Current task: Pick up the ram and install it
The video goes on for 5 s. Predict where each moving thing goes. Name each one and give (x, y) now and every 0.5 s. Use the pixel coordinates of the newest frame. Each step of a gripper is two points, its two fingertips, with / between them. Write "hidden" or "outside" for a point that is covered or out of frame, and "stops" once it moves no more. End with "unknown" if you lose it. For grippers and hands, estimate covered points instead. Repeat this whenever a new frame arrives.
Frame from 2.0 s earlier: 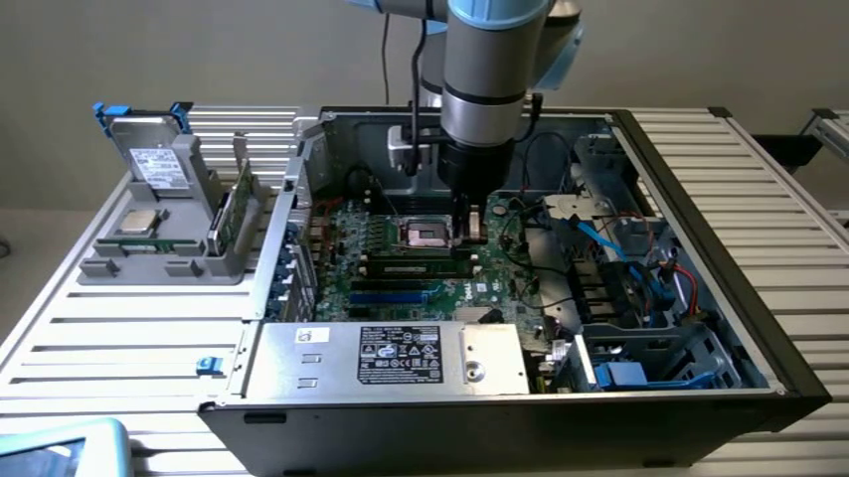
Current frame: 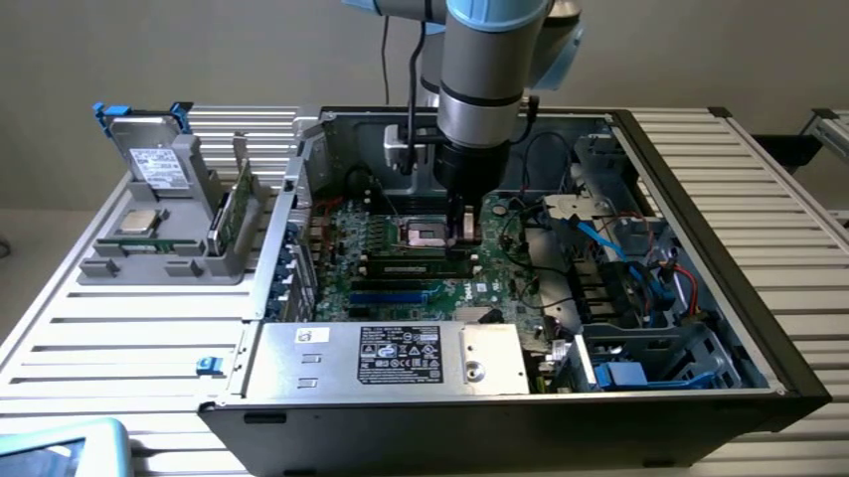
gripper: (454, 256)/(454, 257) (454, 256)/(454, 257) (454, 256)/(454, 257) (454, 257)/(454, 258) (454, 258)/(454, 259) (454, 259)/(454, 260) (454, 261)/(454, 262) (453, 262)/(453, 262) (452, 253)/(453, 254) (444, 250)/(444, 251) (431, 251)/(431, 251)

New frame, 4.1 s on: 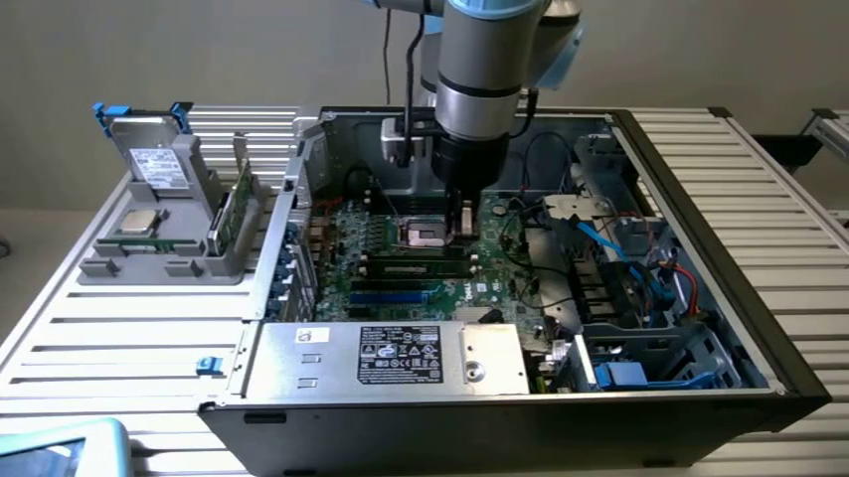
gripper: (452, 252)/(452, 252) (441, 250)/(442, 251) (428, 251)/(428, 251) (422, 253)/(422, 254) (420, 257)/(420, 257) stops

